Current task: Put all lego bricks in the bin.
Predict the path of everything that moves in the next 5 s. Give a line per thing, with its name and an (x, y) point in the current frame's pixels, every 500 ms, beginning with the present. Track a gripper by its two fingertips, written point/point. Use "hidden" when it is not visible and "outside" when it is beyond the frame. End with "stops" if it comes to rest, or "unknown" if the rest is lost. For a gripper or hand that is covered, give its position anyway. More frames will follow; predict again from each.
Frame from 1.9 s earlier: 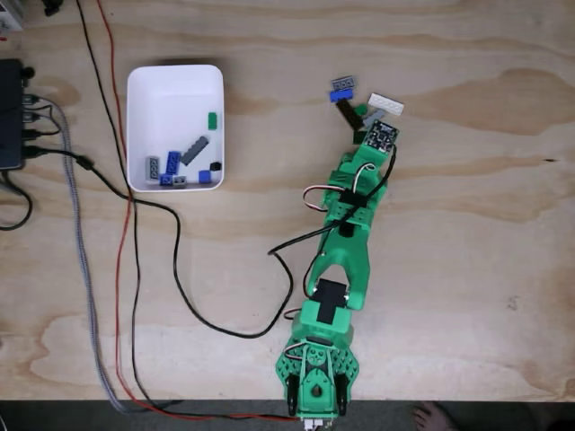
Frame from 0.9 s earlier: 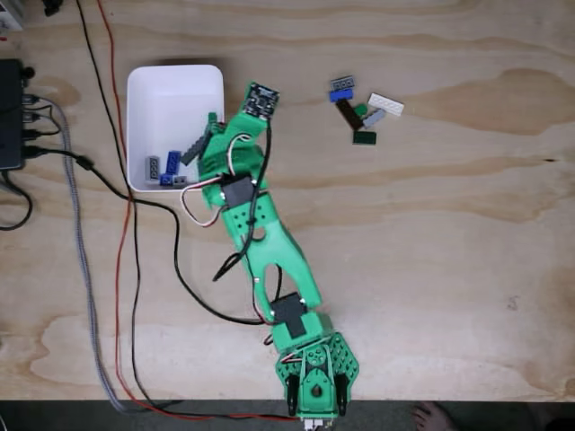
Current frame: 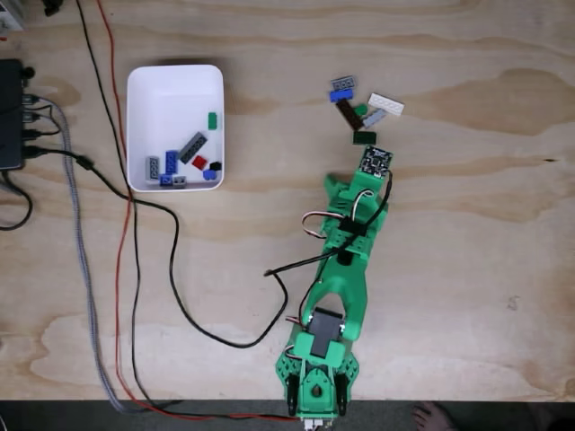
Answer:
dark green brick: (364, 137) hidden hidden hidden (212, 131) (190, 153) (176, 169) stops
gripper: (368, 185)/(343, 174) (388, 159)/(360, 149) (377, 141)/(352, 134) (380, 138)/(367, 134) (311, 104)/(298, 98) (184, 161)/(166, 156) (342, 146)/(320, 130) (369, 149)/(344, 139) (385, 130)/(361, 122) (363, 117)/(341, 112) (355, 120)/(341, 118)

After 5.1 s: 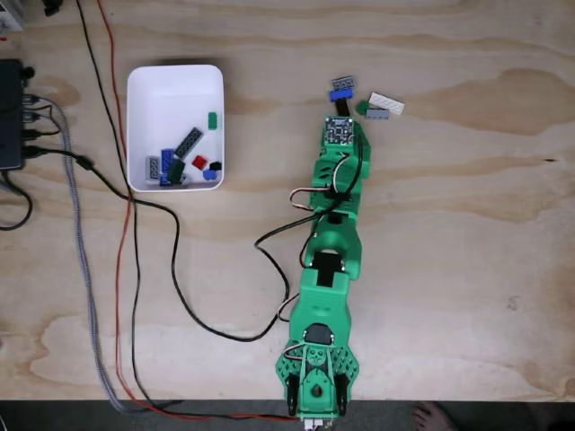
long dark brown brick: (343, 113) (337, 118) hidden hidden (190, 158) (190, 158) (190, 158) (190, 158) (190, 158) (190, 158) hidden
small green brick: (363, 107) (363, 107) (363, 107) (363, 107) (363, 107) (363, 107) (364, 107) (367, 107) hidden (293, 100) hidden
light gray narrow brick: (377, 114) (377, 114) (377, 114) (377, 114) (377, 114) (377, 114) hidden hidden (406, 109) stops
gripper: (354, 124)/(340, 122) (338, 128)/(333, 127) (223, 128)/(217, 128) (193, 143)/(168, 137) (375, 157)/(354, 146) (382, 137)/(364, 128) (374, 113)/(356, 105) (391, 112)/(378, 106) (368, 122)/(365, 121) (222, 118)/(217, 117) (215, 149)/(194, 140)

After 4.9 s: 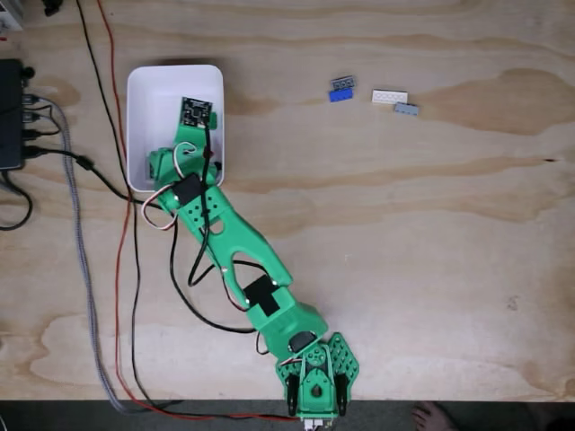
gripper: (187, 160)/(167, 154) (378, 162)/(360, 152) (426, 137)/(407, 128) (411, 116)/(390, 109) (426, 114)/(403, 106) (418, 115)/(405, 111) (315, 108)/(309, 106) (277, 174)/(260, 160) (315, 131)/(305, 112) (384, 113)/(383, 94) (399, 108)/(399, 106)

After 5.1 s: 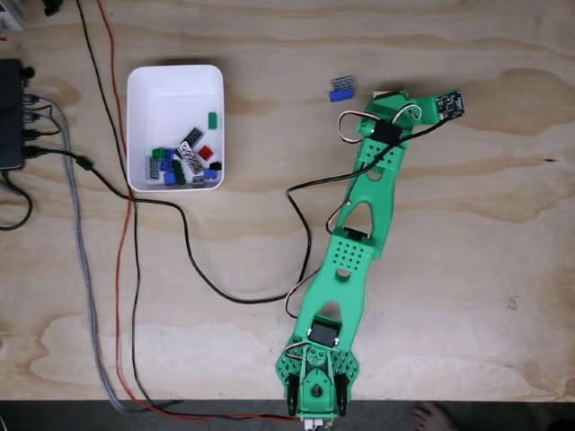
long white brick: (390, 96) (390, 92) (404, 64) stops
narrow blue brick: (341, 94) (341, 94) (341, 94) (341, 94) (344, 112) (342, 118) (342, 118) (342, 118) (342, 118) (342, 118) hidden
gripper: (399, 112)/(399, 111) (403, 122)/(402, 109) (380, 96)/(371, 77) (379, 101)/(374, 92) (329, 92)/(319, 74) (325, 103)/(323, 101) (330, 115)/(324, 108) (329, 108)/(318, 95) (315, 98)/(305, 91) (331, 114)/(321, 106) (325, 110)/(314, 96)

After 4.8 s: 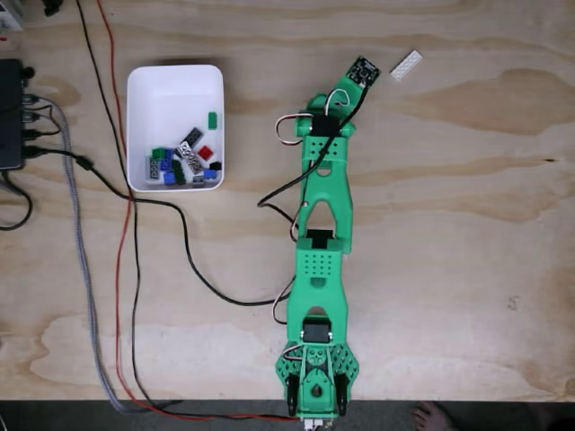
wide gray brick: hidden hidden hidden hidden (202, 102) (197, 171) (198, 171) (198, 171) (198, 171) hidden hidden
narrow blue brick: hidden hidden (349, 122) (349, 122) (349, 122) (349, 122) (349, 122) (356, 121) (333, 102) hidden hidden
gripper: (333, 116)/(322, 106) (327, 119)/(321, 103) (331, 135)/(326, 119) (329, 144)/(327, 140) (200, 111)/(196, 108) (256, 115)/(243, 95) (369, 171)/(351, 164) (366, 132)/(351, 130) (356, 124)/(352, 124) (198, 147)/(195, 145) (237, 125)/(221, 112)

